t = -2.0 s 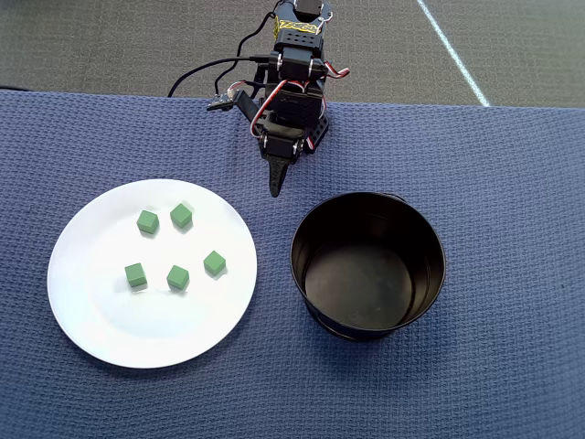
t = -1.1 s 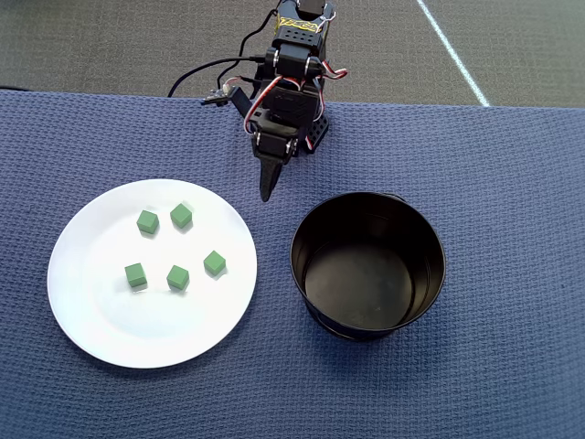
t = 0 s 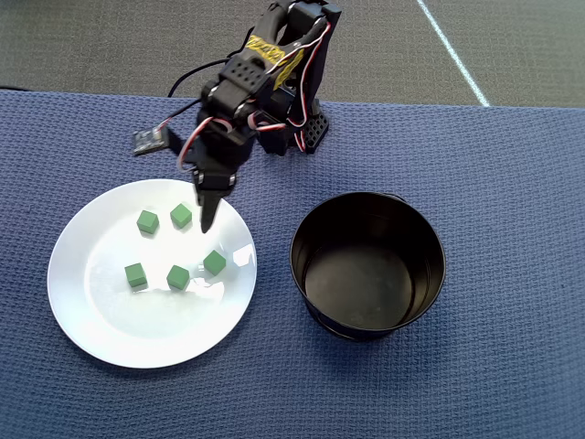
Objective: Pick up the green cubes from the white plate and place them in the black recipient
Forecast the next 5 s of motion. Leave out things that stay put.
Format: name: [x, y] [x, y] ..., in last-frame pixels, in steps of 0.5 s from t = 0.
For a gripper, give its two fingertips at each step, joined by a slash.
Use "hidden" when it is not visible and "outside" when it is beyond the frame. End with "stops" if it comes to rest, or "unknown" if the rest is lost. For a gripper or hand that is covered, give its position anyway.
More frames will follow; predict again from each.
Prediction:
green cube: [215, 262] [215, 262] [215, 262] [214, 261] [208, 252] [220, 240] [305, 217] [346, 251] [366, 305] stops
gripper: [201, 210]/[203, 225] [184, 229]/[194, 245] [209, 251]/[224, 265] [212, 258]/[226, 270] [205, 263]/[209, 266] [203, 229]/[204, 232] [301, 217]/[301, 219] [342, 249]/[343, 252] [340, 233]/[352, 249] [229, 213]/[229, 213] [182, 246]/[179, 251]

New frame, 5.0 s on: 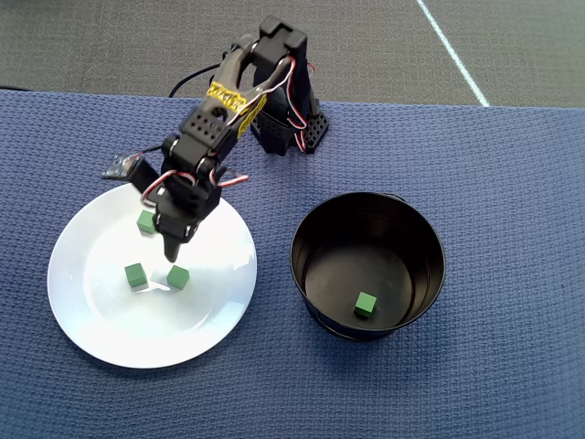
green cube: [178, 277] [178, 277] [178, 277] [179, 275] [169, 241] [324, 228] [352, 279] [347, 273] stops
gripper: [182, 246]/[179, 251] [172, 262]/[163, 278] [181, 269]/[174, 284] [180, 270]/[179, 273] [171, 240]/[169, 242] [321, 227]/[321, 228] [356, 238]/[362, 252] [266, 218]/[263, 227] [166, 245]/[167, 258] [161, 262]/[170, 282] [141, 264]/[152, 283]

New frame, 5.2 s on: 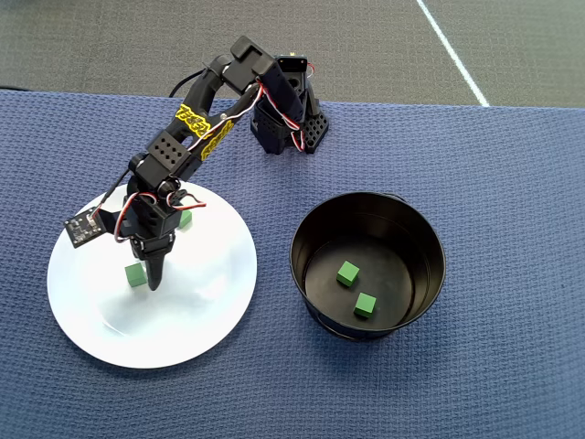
green cube: [347, 273] [347, 273] [347, 273] [347, 273] [347, 273] [353, 271] [360, 269] stops
green cube: [135, 275] [135, 275] [134, 273] [125, 234] [274, 219] [318, 271] [322, 295] [324, 304] stops
gripper: [138, 263]/[148, 282] [129, 271]/[136, 288] [129, 271]/[131, 278] [114, 242]/[113, 245] [271, 217]/[270, 218] [338, 223]/[342, 232] [291, 205]/[291, 206] [198, 217]/[198, 217] [178, 220]/[191, 231] [168, 212]/[185, 226] [157, 211]/[173, 226]

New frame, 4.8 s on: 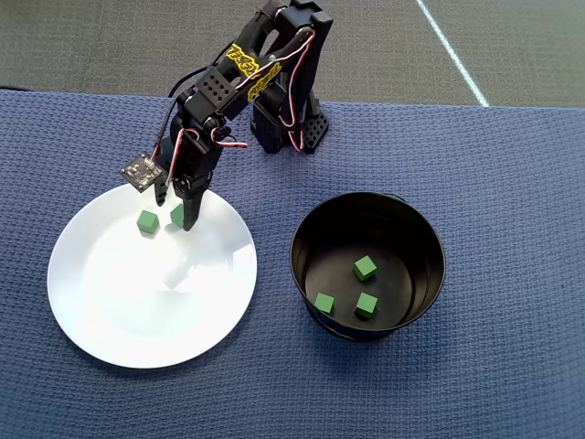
green cube: [365, 268] [365, 268] [365, 268] [365, 268] [371, 262] [377, 256] [381, 252] stops
green cube: [181, 216] [180, 216] [170, 214] [161, 213] [231, 244] [301, 275] [343, 294] stops
gripper: [160, 210]/[175, 225] [162, 212]/[178, 227] [168, 215]/[171, 217] [157, 213]/[158, 215] [246, 225]/[246, 227] [352, 236]/[358, 246] [238, 220]/[240, 223] [148, 217]/[148, 217] [141, 210]/[141, 210] [146, 218]/[142, 223] [153, 217]/[149, 225]

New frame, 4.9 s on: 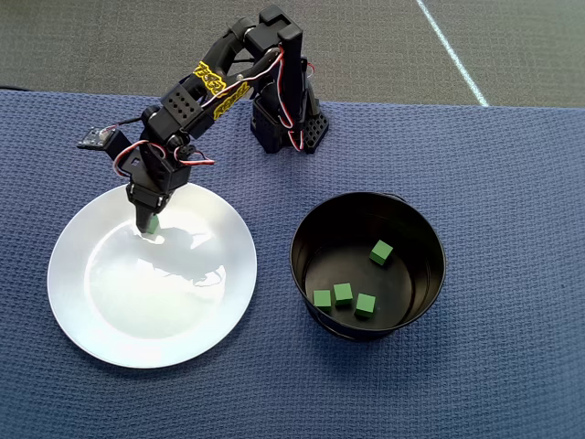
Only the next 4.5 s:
green cube: [148, 221] [148, 221] [148, 221] [148, 221] [145, 216] [169, 204] [303, 227] [344, 269] [352, 267] [361, 265]
gripper: [151, 218]/[148, 224] [160, 214]/[154, 223] [161, 217]/[156, 228] [151, 218]/[145, 228] [148, 219]/[147, 221] [157, 199]/[155, 201] [320, 216]/[319, 218] [334, 220]/[337, 232] [285, 168]/[285, 168] [275, 173]/[275, 174]

